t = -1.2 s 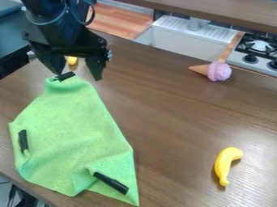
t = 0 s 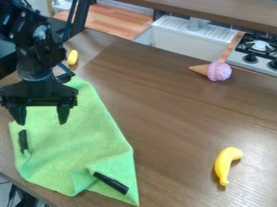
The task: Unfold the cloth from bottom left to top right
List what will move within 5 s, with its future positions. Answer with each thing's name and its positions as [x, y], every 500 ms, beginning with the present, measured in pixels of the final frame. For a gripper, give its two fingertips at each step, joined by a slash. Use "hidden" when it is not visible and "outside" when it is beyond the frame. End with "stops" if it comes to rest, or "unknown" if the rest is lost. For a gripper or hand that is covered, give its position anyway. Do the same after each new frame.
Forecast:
green cloth with black tape: [73, 140] [73, 140] [73, 140] [74, 140] [75, 140] [80, 141] [95, 139] [110, 136] [115, 133] [121, 129] [134, 127]
black robot gripper: [22, 125]/[62, 124] [10, 137]/[51, 137] [8, 146]/[40, 146] [19, 141]/[37, 142] [34, 129]/[42, 130] [76, 117]/[84, 118] [104, 112]/[112, 112] [132, 107]/[140, 107] [144, 87]/[152, 87] [163, 71]/[171, 71] [179, 69]/[187, 69]

